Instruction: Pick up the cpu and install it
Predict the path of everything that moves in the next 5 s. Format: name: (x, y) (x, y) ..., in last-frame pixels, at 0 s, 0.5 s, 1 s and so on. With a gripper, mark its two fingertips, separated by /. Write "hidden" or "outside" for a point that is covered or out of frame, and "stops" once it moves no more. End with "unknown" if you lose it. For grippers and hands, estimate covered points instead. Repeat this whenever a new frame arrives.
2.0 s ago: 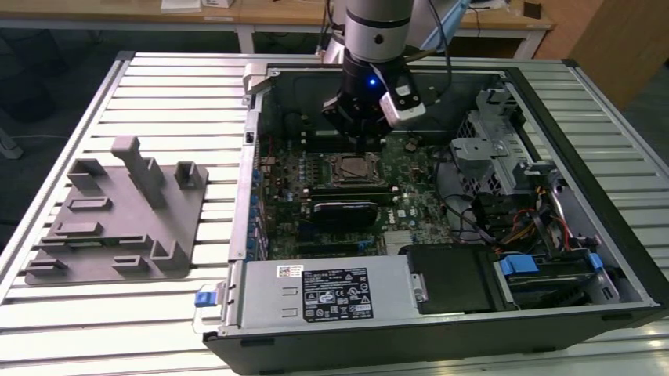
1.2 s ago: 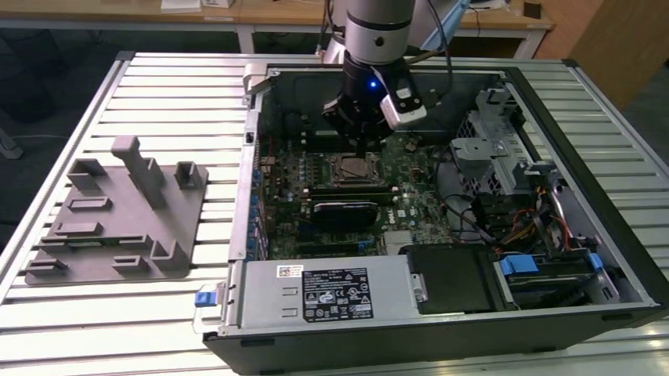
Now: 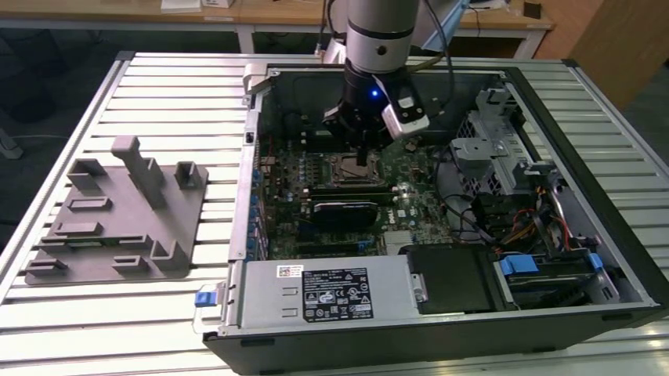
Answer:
gripper: (360, 162)/(360, 162) (360, 165)/(360, 165) (360, 167)/(360, 167) (360, 169)/(360, 169) (359, 170)/(359, 170) (359, 171)/(358, 171) (358, 171)/(358, 171) (358, 172)/(357, 172) (356, 173)/(356, 173) (352, 174)/(352, 174) (349, 175)/(348, 175)

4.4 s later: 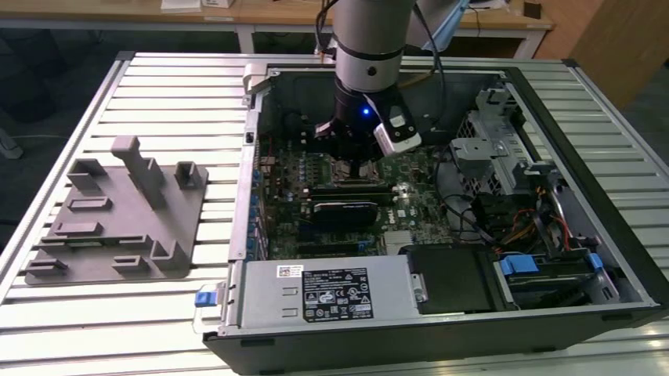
gripper: (353, 174)/(353, 174) (349, 175)/(349, 175) (346, 177)/(346, 177) (343, 179)/(343, 179) (340, 180)/(340, 180) (338, 180)/(338, 180) (336, 181)/(336, 181) (333, 184)/(333, 184) stops

